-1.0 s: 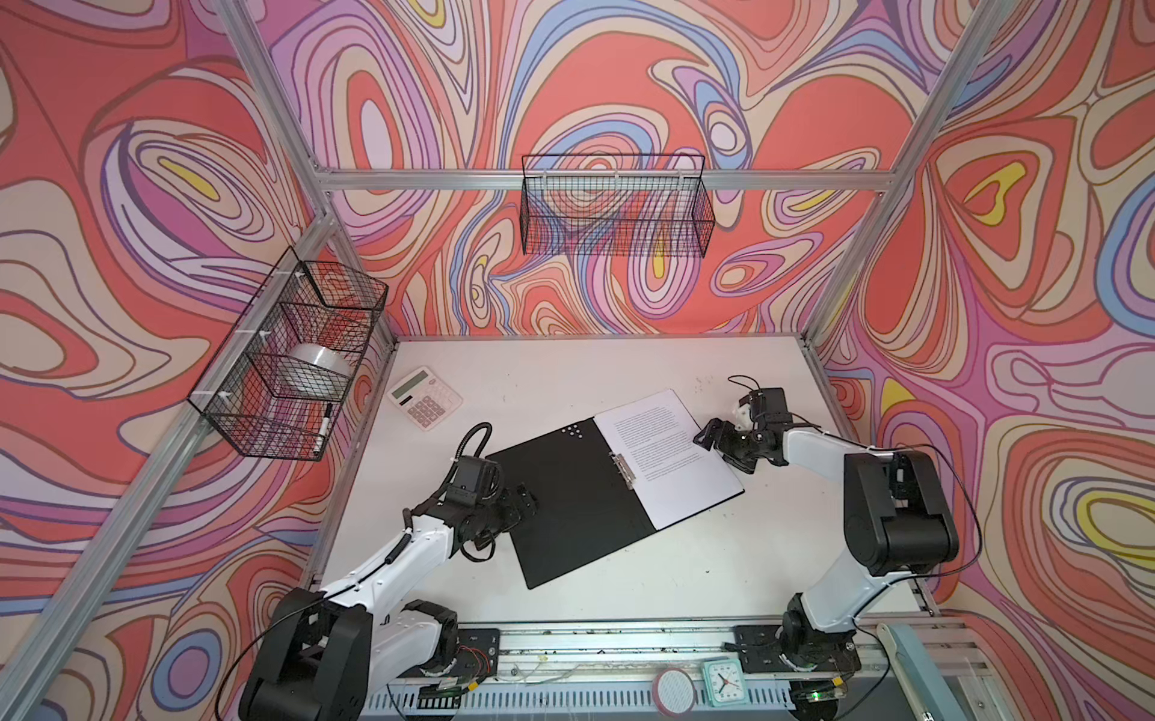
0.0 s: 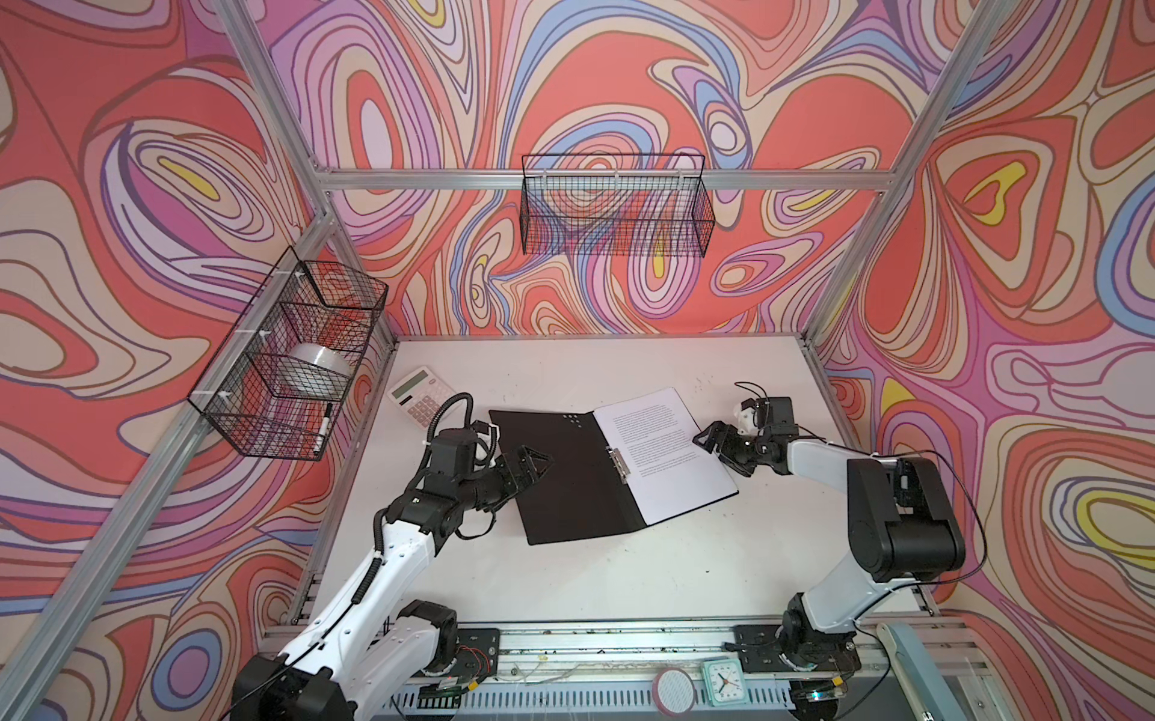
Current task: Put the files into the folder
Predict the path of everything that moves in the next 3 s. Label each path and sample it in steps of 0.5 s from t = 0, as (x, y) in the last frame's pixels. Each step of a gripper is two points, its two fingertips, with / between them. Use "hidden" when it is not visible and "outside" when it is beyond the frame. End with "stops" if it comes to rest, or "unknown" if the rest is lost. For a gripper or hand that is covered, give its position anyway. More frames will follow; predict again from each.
robot's left gripper: (522, 484)/(551, 462) (544, 455)/(571, 437) (600, 443)/(630, 430) (627, 446)/(658, 432) (472, 438)/(520, 428) (410, 469)/(456, 449) (430, 450)/(476, 439)
robot's right gripper: (694, 442)/(718, 459) (680, 449)/(704, 469) (660, 449)/(683, 473) (740, 397)/(764, 425) (762, 406)/(796, 426) (758, 429)/(797, 443) (740, 421)/(778, 426)

